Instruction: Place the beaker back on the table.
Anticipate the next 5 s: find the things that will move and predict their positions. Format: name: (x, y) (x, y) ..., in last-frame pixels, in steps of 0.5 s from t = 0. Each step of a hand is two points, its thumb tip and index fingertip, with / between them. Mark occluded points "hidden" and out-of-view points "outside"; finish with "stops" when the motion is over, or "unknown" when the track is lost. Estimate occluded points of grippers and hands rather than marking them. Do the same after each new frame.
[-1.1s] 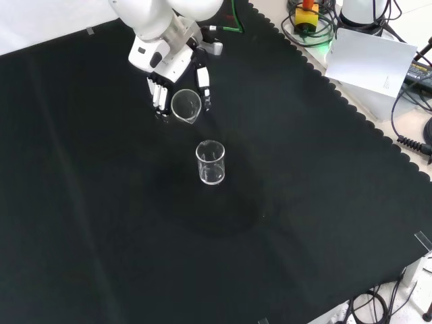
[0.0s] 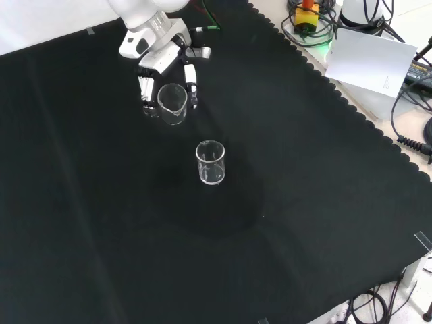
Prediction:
clear glass beaker: (172, 104) (167, 105) (164, 107) (164, 112) (164, 117) (164, 119) stops
white five-fingered robot hand: (194, 107)/(155, 115) (188, 108)/(150, 114) (184, 111)/(147, 115) (183, 116)/(147, 120) (183, 121)/(148, 124) (184, 123)/(149, 127) (184, 126)/(149, 129) (184, 127)/(150, 130) (185, 128)/(151, 131) (187, 128)/(152, 131) (186, 124)/(151, 127)

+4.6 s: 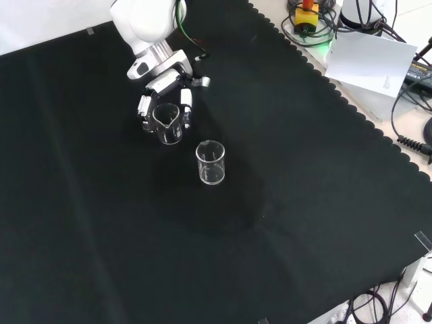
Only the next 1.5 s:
white five-fingered robot hand: (187, 128)/(153, 131) (186, 124)/(150, 126) (184, 121)/(146, 123) (181, 118)/(139, 120)

